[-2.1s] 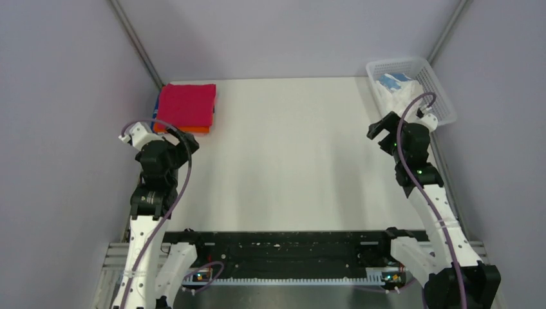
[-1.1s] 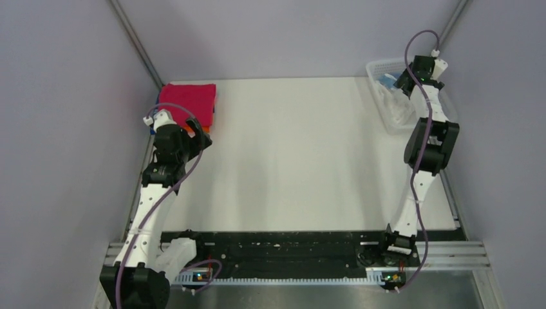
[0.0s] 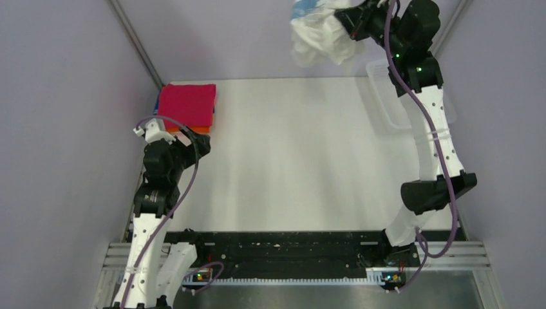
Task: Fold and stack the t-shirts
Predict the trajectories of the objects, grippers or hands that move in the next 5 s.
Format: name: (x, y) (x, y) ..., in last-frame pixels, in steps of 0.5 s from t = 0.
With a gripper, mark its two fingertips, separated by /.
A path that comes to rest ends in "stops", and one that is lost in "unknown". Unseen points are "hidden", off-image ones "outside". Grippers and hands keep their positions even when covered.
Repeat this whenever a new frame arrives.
white t-shirt with blue and brown print: (324, 31) (311, 127) (305, 166) (305, 166) (305, 166) (305, 164) (305, 150) (303, 118) (285, 154) (292, 172) (292, 173)
robot's left gripper: (187, 149)/(207, 136) (188, 159)/(208, 144) (208, 183)/(226, 169) (242, 162)/(262, 153) (258, 146)/(274, 142) (278, 137)/(278, 137) (254, 109)/(254, 109) (201, 91)/(201, 91) (219, 110)/(219, 110) (241, 161)/(241, 161) (250, 169)/(250, 169)
robot's right gripper: (339, 12)/(339, 11) (317, 108)/(337, 106) (359, 142)/(384, 151) (379, 164)/(399, 180) (372, 172)/(391, 187) (371, 171)/(382, 180) (388, 149)/(388, 149) (425, 103)/(426, 103) (405, 120)/(405, 120) (377, 144)/(400, 156) (290, 131)/(310, 129)

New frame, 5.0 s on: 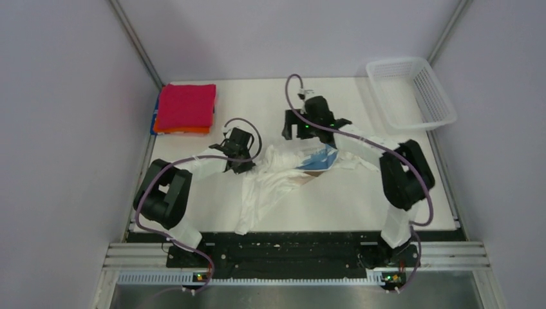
white t-shirt with blue and brown print: (292, 173) (293, 158) (294, 141) (296, 131) (295, 160) (293, 180) (295, 183) (295, 183) (296, 183) (299, 176) (297, 136)
robot's left gripper: (250, 169)/(250, 169) (250, 171)/(250, 171) (238, 151)/(238, 151) (178, 99)/(178, 99) (168, 96)/(168, 96) (207, 148)/(227, 139) (236, 168)/(259, 163) (254, 203)/(268, 202) (265, 204)/(265, 204) (243, 158)/(243, 158) (169, 107)/(169, 107)
robot's right gripper: (283, 133)/(302, 131) (270, 150)/(275, 148) (298, 116)/(298, 116) (388, 83)/(388, 83) (401, 92)/(402, 92) (349, 156)/(349, 156) (345, 148)/(346, 148) (344, 148)/(344, 148) (344, 148)/(344, 148) (354, 127)/(354, 127) (424, 75)/(424, 75)

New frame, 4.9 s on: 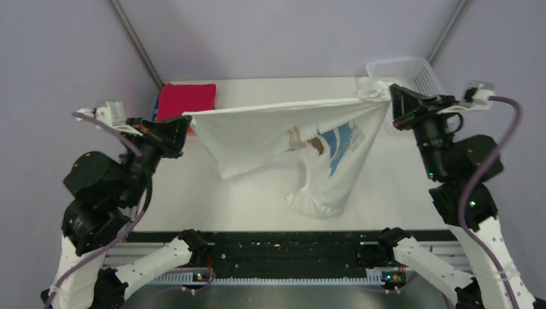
white t-shirt with blue and brown print: (302, 143) (300, 145) (303, 158) (301, 177) (301, 180) (301, 177) (302, 155) (302, 149) stops
robot's left gripper: (190, 114)/(190, 114) (147, 102)/(147, 102) (202, 82)/(202, 82) (213, 111)/(234, 107) (224, 135)/(246, 127) (230, 147)/(249, 139) (229, 125)/(247, 117) (232, 120)/(251, 111) (216, 167)/(238, 155) (209, 207)/(221, 196) (215, 188)/(218, 185)
robot's right gripper: (393, 84)/(394, 84) (464, 78)/(464, 77) (368, 60)/(368, 60) (318, 112)/(341, 109) (337, 132)/(360, 137) (335, 136)/(355, 143) (334, 115)/(353, 121) (336, 113)/(357, 118) (332, 143)/(355, 149) (332, 180)/(355, 186) (333, 183)/(355, 189)

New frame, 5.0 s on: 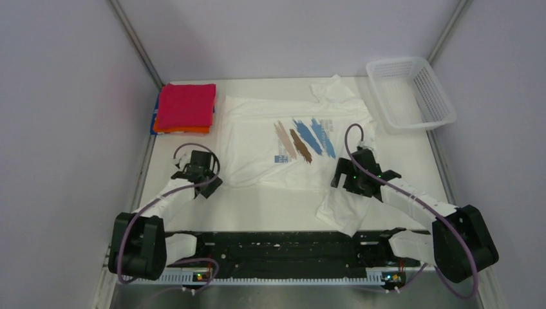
robot's left gripper: (213, 190)/(219, 185) (207, 187)/(207, 187) (211, 191)/(211, 191) (213, 193)/(213, 193) (213, 193)/(213, 193) (209, 203)/(209, 203) (212, 191)/(212, 191) (210, 170)/(210, 170) (208, 161)/(208, 161) (199, 154)/(212, 141) (209, 167)/(226, 152)
robot's right gripper: (333, 183)/(355, 189) (338, 182)/(362, 189) (334, 184)/(359, 187) (337, 222)/(356, 222) (344, 223)/(345, 223) (350, 231)/(350, 231) (345, 186)/(345, 186) (348, 150)/(348, 150) (347, 134)/(347, 134) (325, 121)/(348, 118) (324, 144)/(348, 145)

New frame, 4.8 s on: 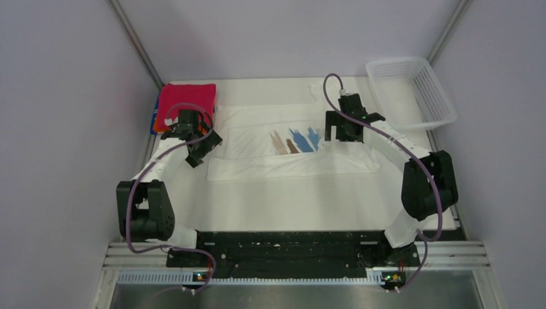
white t-shirt with blue and brown print: (296, 140) (296, 140) (296, 139) (298, 144) (300, 152) (303, 167) (304, 181) stops
robot's left gripper: (203, 161)/(220, 145) (208, 171)/(225, 155) (205, 170)/(222, 154) (219, 163)/(236, 149) (221, 172)/(237, 158) (222, 196)/(240, 181) (219, 208)/(236, 192) (214, 198)/(232, 181) (207, 145)/(223, 133) (215, 143)/(225, 136) (223, 142)/(223, 142)
robot's right gripper: (328, 138)/(352, 138) (313, 144)/(334, 147) (296, 117)/(316, 121) (318, 131)/(339, 136) (331, 150)/(352, 159) (345, 183)/(366, 194) (346, 184)/(367, 195) (345, 163)/(367, 173) (338, 126)/(361, 134) (334, 109)/(356, 115) (332, 108)/(353, 113)

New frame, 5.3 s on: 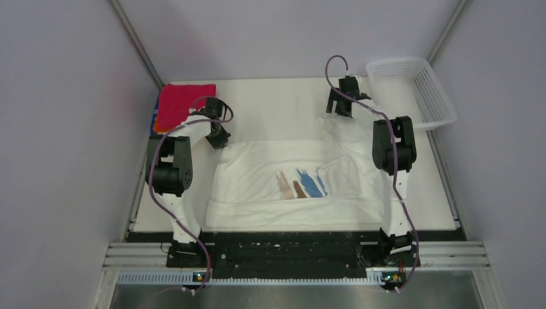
white t-shirt with blue and brown print: (303, 182) (303, 182) (303, 182) (303, 184) (302, 189) (301, 195) (301, 198) (301, 198) (298, 200) (294, 204) (294, 204)
robot's left gripper: (224, 146)/(224, 146) (223, 139)/(223, 139) (223, 141)/(223, 141) (221, 150)/(221, 150) (215, 161)/(215, 161) (213, 187)/(213, 187) (194, 182)/(208, 170) (218, 181)/(236, 167) (215, 191)/(234, 178) (210, 184)/(229, 170) (215, 191)/(234, 178)
robot's right gripper: (331, 111)/(351, 114) (338, 114)/(346, 115) (344, 118)/(345, 118) (348, 122)/(349, 122) (362, 144)/(363, 144) (361, 186)/(362, 186) (349, 190)/(375, 199) (331, 174)/(355, 180) (316, 199)/(339, 200) (319, 212)/(342, 212) (336, 182)/(358, 192)

